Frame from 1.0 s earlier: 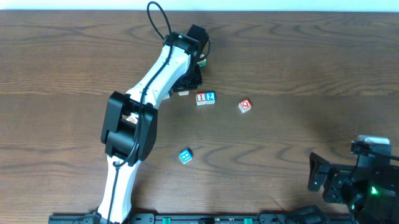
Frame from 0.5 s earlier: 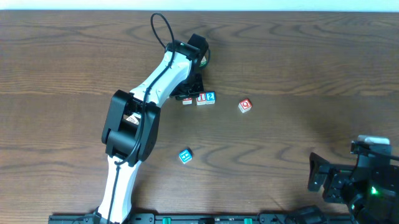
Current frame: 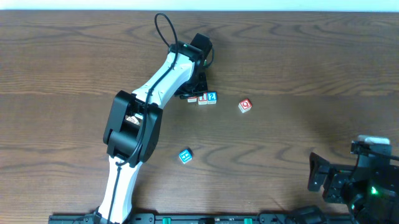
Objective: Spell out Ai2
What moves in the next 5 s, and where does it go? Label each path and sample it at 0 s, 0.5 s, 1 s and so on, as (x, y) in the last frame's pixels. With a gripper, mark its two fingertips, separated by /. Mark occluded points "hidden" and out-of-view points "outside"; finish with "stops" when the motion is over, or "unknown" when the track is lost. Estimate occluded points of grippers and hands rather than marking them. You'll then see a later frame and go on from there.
robot's left gripper: (189, 96)/(196, 95) (188, 96)/(194, 95) (185, 98)/(195, 97) (183, 92)/(193, 91) (175, 89)/(176, 89) (175, 93)/(176, 93) (179, 93)/(180, 93) (180, 93)/(181, 93) (183, 93)/(183, 93) (186, 94)/(186, 94) (170, 86)/(170, 86)

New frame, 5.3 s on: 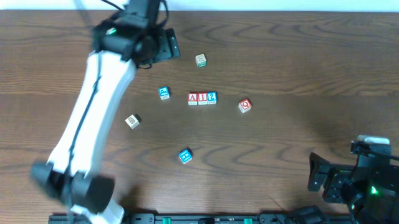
robot's left gripper: (139, 53)/(171, 45) (113, 73)/(151, 65) (52, 117)/(99, 112) (61, 147)/(101, 141) (85, 145)/(117, 139) (90, 146)/(121, 141) stops
robot's right gripper: (312, 155)/(356, 158) (312, 155)/(356, 158) (312, 155)/(356, 158) (312, 155)/(356, 158) (312, 155)/(356, 158) (312, 155)/(356, 158) (312, 155)/(356, 158) (312, 155)/(356, 159) (299, 156)/(342, 149) (277, 156)/(311, 150) (272, 161)/(303, 154)

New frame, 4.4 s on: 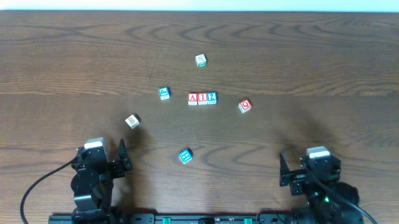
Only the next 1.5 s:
robot's right gripper: (281, 155)/(316, 148) (272, 161)/(303, 154) stops

